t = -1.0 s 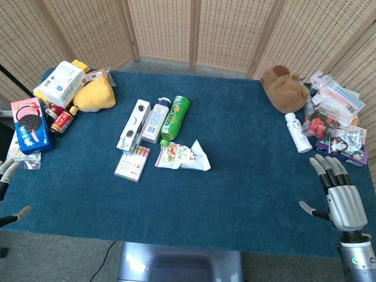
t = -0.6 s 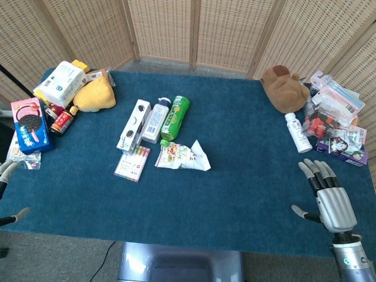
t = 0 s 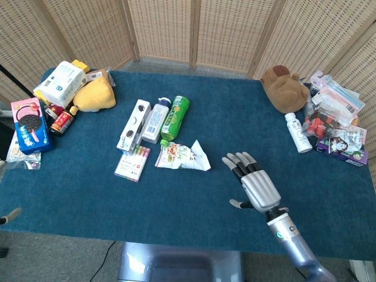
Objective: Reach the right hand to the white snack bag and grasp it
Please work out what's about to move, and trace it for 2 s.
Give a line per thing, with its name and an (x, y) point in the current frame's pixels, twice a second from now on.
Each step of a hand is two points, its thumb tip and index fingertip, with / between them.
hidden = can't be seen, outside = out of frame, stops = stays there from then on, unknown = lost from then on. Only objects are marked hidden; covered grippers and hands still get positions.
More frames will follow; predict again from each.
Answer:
left robot hand: (21, 209)/(5, 163) (18, 207)/(1, 162) (14, 204)/(0, 159) stops
right robot hand: (230, 201)/(223, 159) (194, 185)/(183, 146) (192, 172)/(182, 136) (189, 173)/(183, 147) (188, 171)/(184, 148)

